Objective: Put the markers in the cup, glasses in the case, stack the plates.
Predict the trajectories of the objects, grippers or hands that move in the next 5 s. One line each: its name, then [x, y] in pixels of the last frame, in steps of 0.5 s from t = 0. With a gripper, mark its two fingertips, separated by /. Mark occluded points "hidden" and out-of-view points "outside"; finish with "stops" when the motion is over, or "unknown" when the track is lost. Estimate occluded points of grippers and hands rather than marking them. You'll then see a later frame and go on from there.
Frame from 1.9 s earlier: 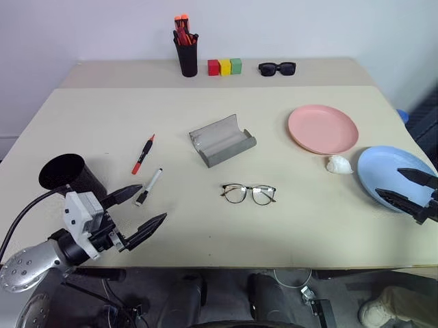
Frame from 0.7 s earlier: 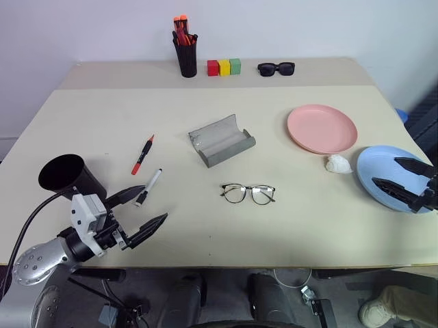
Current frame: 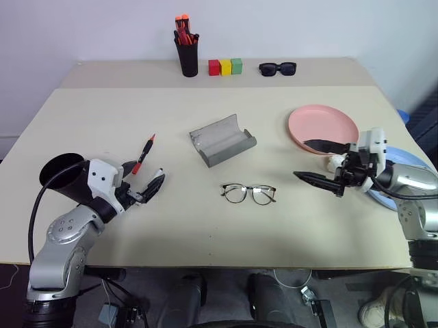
white marker with black cap: [149, 187] [149, 187] [147, 187] [145, 188] [145, 188] [157, 182] [154, 151] [80, 133] hidden hidden [16, 149]
left gripper: [138, 161]/[165, 174] [139, 164]/[167, 171] [142, 168]/[171, 176] [141, 179]/[172, 184] [135, 186]/[162, 188] [152, 181]/[165, 182] [153, 153]/[158, 154] [80, 135]/[87, 135] [13, 135]/[14, 135] [2, 150]/[2, 149] [10, 147]/[15, 143]
right gripper: [303, 142]/[293, 172] [279, 140]/[276, 172] [273, 144]/[271, 178] [268, 148]/[267, 182] [268, 151]/[268, 184] [270, 151]/[269, 184] [272, 152]/[271, 183] [272, 152]/[270, 182] [264, 151]/[263, 180] stops

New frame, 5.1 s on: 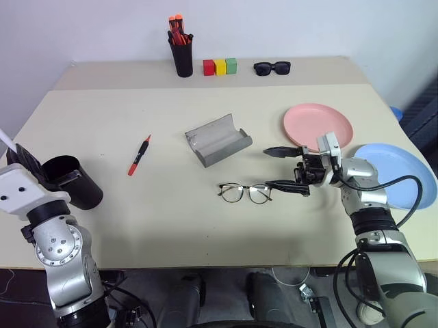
white marker with black cap: [16, 149] [19, 148] [24, 146] [28, 148] hidden hidden hidden hidden [60, 188] stops
left gripper: [11, 146]/[16, 143] [17, 147]/[23, 144] [20, 145]/[28, 142] [24, 147]/[32, 144] [7, 153]/[48, 141] [11, 143]/[59, 126] [34, 96]/[76, 83] [73, 115]/[111, 109] [111, 134]/[145, 135] [123, 142]/[156, 146] [125, 147]/[154, 151]
right gripper: [262, 151]/[264, 182] [254, 152]/[257, 186] [252, 154]/[255, 186] [251, 150]/[255, 182] [248, 147]/[251, 180] [248, 147]/[250, 179] [246, 144]/[248, 177] [247, 143]/[247, 175] [247, 142]/[247, 174] [249, 146]/[248, 178] [250, 150]/[249, 180]

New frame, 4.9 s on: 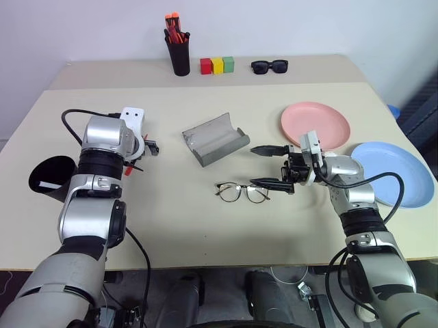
red and black marker: [137, 155] [137, 156] [136, 127] [123, 87] [59, 94] [21, 115] [9, 133] [8, 146] [27, 158] [64, 171] [73, 175]
left gripper: [124, 146]/[156, 150] [132, 150]/[144, 152] [133, 122]/[138, 123] [118, 82]/[124, 81] [52, 92]/[59, 90] [14, 110]/[19, 107] [4, 126]/[5, 123] [0, 134]/[0, 132] [9, 148]/[23, 144] [2, 150]/[43, 135] [85, 105]/[121, 97]
right gripper: [250, 150]/[249, 180] [251, 151]/[250, 180] [254, 146]/[252, 175] [258, 139]/[257, 168] [253, 156]/[255, 190] [248, 165]/[252, 198] [244, 163]/[250, 196] [243, 158]/[248, 192] [243, 154]/[247, 188] [241, 146]/[243, 178] [262, 125]/[250, 150]

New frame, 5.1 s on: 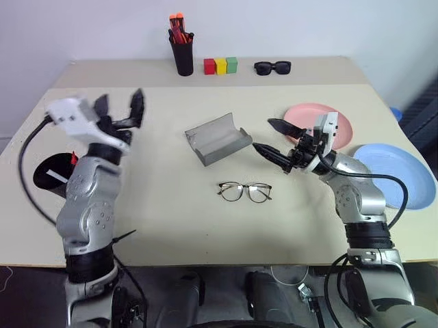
grey glasses case: [217, 140] [217, 140] [217, 140] [217, 140] [216, 141] [215, 140] [215, 141] [219, 145] [215, 152] [211, 158] [211, 163]
left gripper: [107, 94]/[140, 88] [168, 109]/[195, 115] [198, 126]/[214, 148] [208, 140]/[222, 162] [211, 152]/[218, 163] [210, 154]/[214, 163] [215, 152]/[222, 163] [214, 160]/[217, 165] [205, 166]/[209, 171] [198, 172]/[201, 178] [197, 177]/[201, 182]
right gripper: [268, 120]/[252, 143] [300, 139]/[280, 157] [307, 150]/[286, 169] [306, 146]/[285, 166] [305, 143]/[283, 163] [305, 142]/[283, 162] [301, 141]/[279, 161] [303, 146]/[283, 167] [309, 156]/[291, 180] [320, 162]/[304, 188] [326, 172]/[313, 200]

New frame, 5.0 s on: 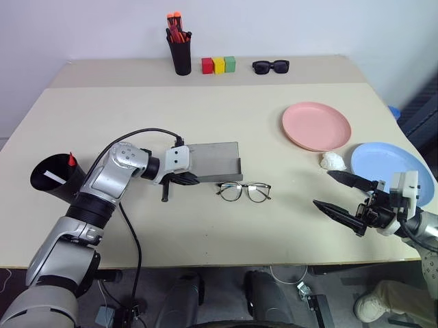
grey glasses case: [211, 163] [211, 163] [218, 162] [226, 160] [226, 158] stops
left gripper: [197, 177]/[201, 182] [197, 176]/[201, 182] [204, 175]/[207, 180] [213, 173]/[216, 179] [212, 171]/[216, 179] [211, 170]/[213, 181] [209, 169]/[211, 184] [213, 188]/[216, 202] [214, 188]/[218, 202] [205, 194]/[211, 208] [196, 196]/[202, 211]
right gripper: [326, 172]/[313, 200] [326, 166]/[311, 195] [323, 165]/[308, 194] [320, 165]/[304, 194] [307, 168]/[294, 197] [289, 173]/[280, 204] [271, 178]/[266, 210] [252, 170]/[250, 202] [253, 182]/[253, 213] [244, 182]/[243, 211] [238, 182]/[237, 208]

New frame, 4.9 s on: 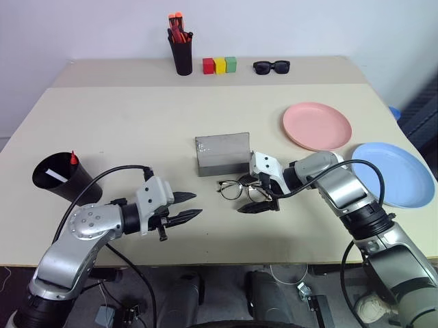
white marker with black cap: [63, 180] [63, 180] [63, 180] [60, 182] [59, 184] [57, 186] [53, 188] [57, 186] [58, 184] stops
red and black marker: [73, 174] [73, 174] [73, 174] [71, 176] [69, 178] [67, 179] [64, 181] [67, 179] [69, 177] stops
clear-lens eyeglasses: [244, 191] [245, 193] [250, 182] [242, 154] [226, 143] [224, 157] [223, 162] [226, 162] [228, 162] [228, 162] [231, 164]
left gripper: [197, 195]/[203, 210] [192, 200]/[197, 216] [193, 200]/[198, 216] [193, 200]/[199, 216] [192, 203]/[199, 219] [190, 203]/[197, 219] [186, 191]/[194, 206] [176, 142]/[187, 152] [186, 109]/[195, 119] [192, 109]/[199, 119] [199, 123]/[206, 132]
right gripper: [237, 181]/[237, 210] [240, 185]/[238, 200] [246, 179]/[246, 188] [239, 152]/[238, 160] [223, 141]/[222, 150] [220, 151]/[221, 164] [227, 144]/[225, 171] [252, 121]/[245, 149] [277, 136]/[262, 161] [284, 141]/[265, 165] [290, 148]/[272, 172]

